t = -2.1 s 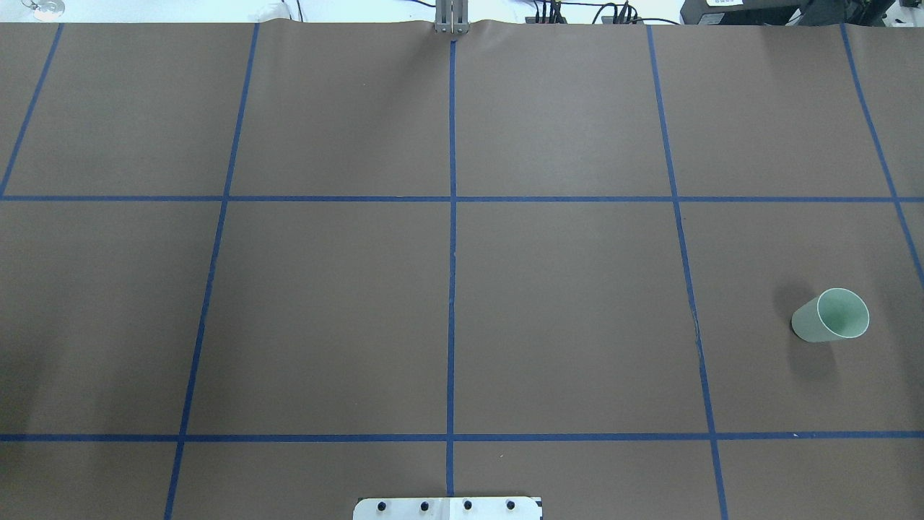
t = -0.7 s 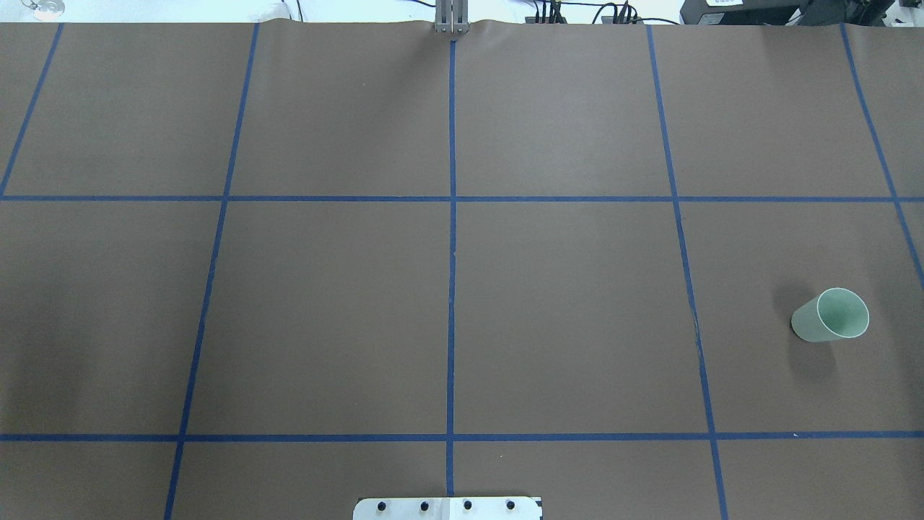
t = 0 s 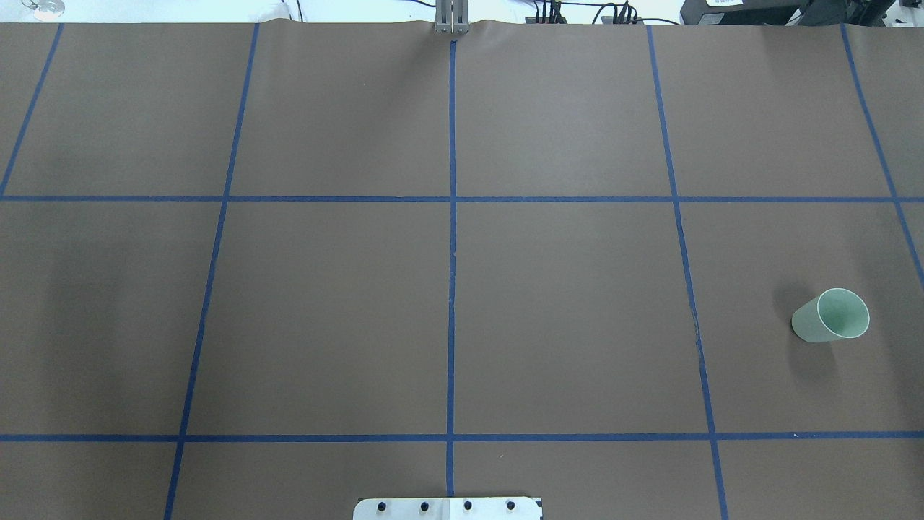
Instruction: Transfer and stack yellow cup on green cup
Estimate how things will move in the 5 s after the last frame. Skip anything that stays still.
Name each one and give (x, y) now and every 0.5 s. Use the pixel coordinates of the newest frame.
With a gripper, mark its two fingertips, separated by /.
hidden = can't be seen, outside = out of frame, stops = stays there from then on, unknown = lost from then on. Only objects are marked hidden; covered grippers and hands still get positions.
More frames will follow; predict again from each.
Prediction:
yellow cup: hidden hidden hidden (94, 42) (234, 96) (373, 150) (410, 175) (409, 176) (409, 176) (410, 181) (412, 186)
robot's left gripper: outside outside outside (112, 18)/(157, 28) (306, 74)/(343, 92) (403, 139)/(429, 174) (415, 163)/(435, 203) (417, 157)/(436, 197) (416, 159)/(436, 199) (417, 168)/(437, 207) (419, 170)/(439, 209)
robot's right gripper: outside outside outside outside (906, 125)/outside (757, 92)/(790, 56) (617, 111)/(657, 92) (520, 152)/(573, 154) (466, 161)/(527, 172) (437, 147)/(502, 160) (426, 157)/(486, 165)

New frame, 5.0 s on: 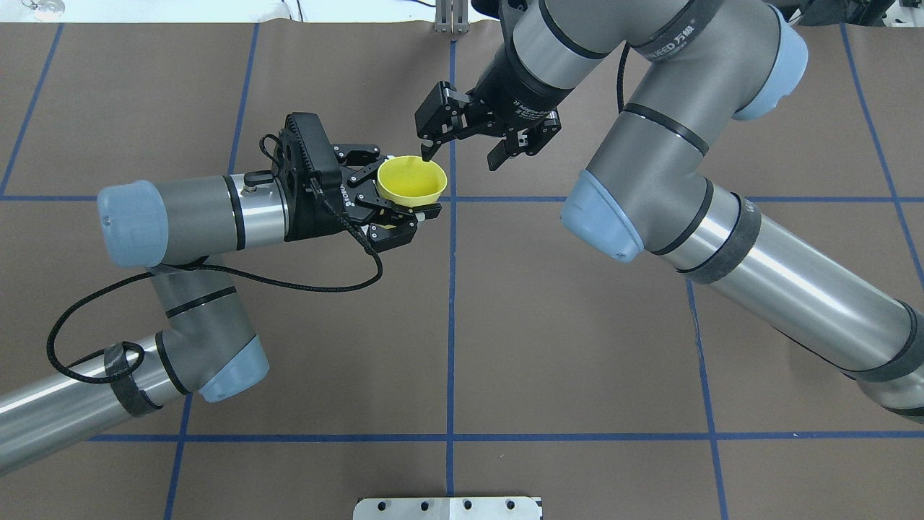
yellow cup: (411, 186) (413, 186) (412, 188) (413, 192) (414, 197) (416, 199) (416, 199) (416, 199) (416, 195) (426, 190) (461, 165)
robot's left gripper: (419, 170)/(439, 209) (421, 169)/(441, 209) (420, 170)/(440, 210) (421, 173)/(440, 214) (423, 179)/(442, 219) (425, 182)/(443, 222) (425, 182)/(443, 223) (426, 181)/(445, 222) (419, 174)/(444, 230) stops
robot's right gripper: (426, 155)/(487, 164) (417, 182)/(476, 182) (417, 194)/(474, 192) (420, 199)/(469, 197) (421, 203)/(459, 201) (418, 201)/(447, 200) (418, 203)/(443, 202) (422, 203)/(436, 202) (429, 199)/(434, 198) (444, 188)/(447, 188) (481, 165)/(484, 165)

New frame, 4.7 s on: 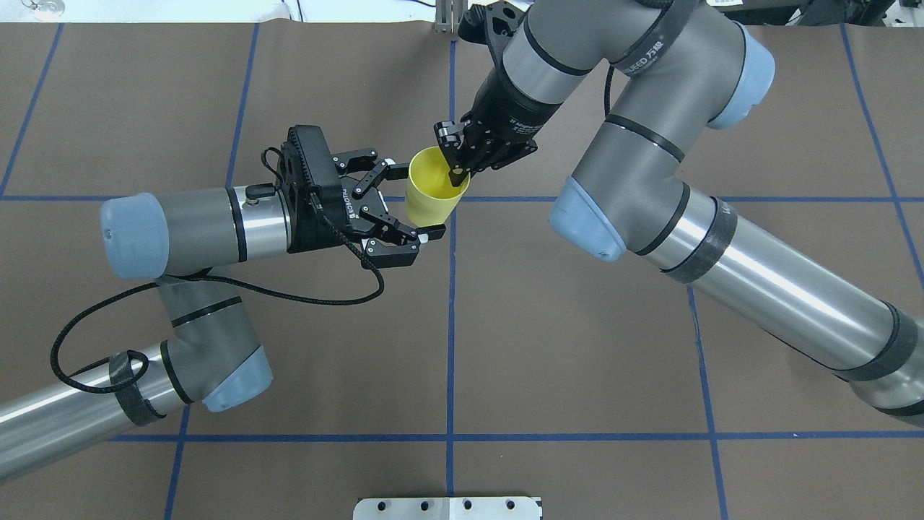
yellow cup: (435, 186) (476, 151) (529, 115) (608, 79) (704, 60) (774, 95) (821, 131) (850, 200) (872, 266) (870, 276) (869, 287)
robot's left gripper: (418, 174)/(443, 230) (417, 174)/(442, 230) (415, 168)/(441, 224) (371, 130)/(406, 173) (179, 70)/(219, 102) outside/(39, 89) outside outside outside stops
robot's right gripper: (454, 181)/(457, 181) (499, 151)/(502, 151) (541, 118)/(543, 118) (631, 77)/(634, 77) (727, 57)/(730, 57) (793, 95)/(796, 94) (842, 125)/(845, 124) (864, 201)/(867, 200) (886, 259)/(889, 259) (882, 280)/(885, 280) (878, 286)/(881, 285)

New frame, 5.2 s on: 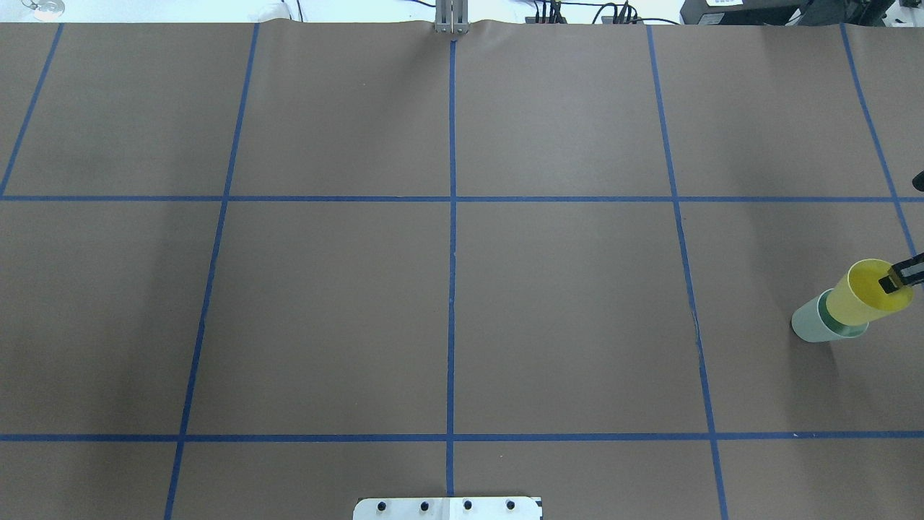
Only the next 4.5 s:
yellow cup: (868, 292) (859, 298) (850, 305) (841, 312) stops
robot's right gripper: (882, 286)/(885, 286) (885, 289)/(887, 288) (874, 290)/(885, 286) (863, 289)/(907, 274) outside outside outside outside outside outside

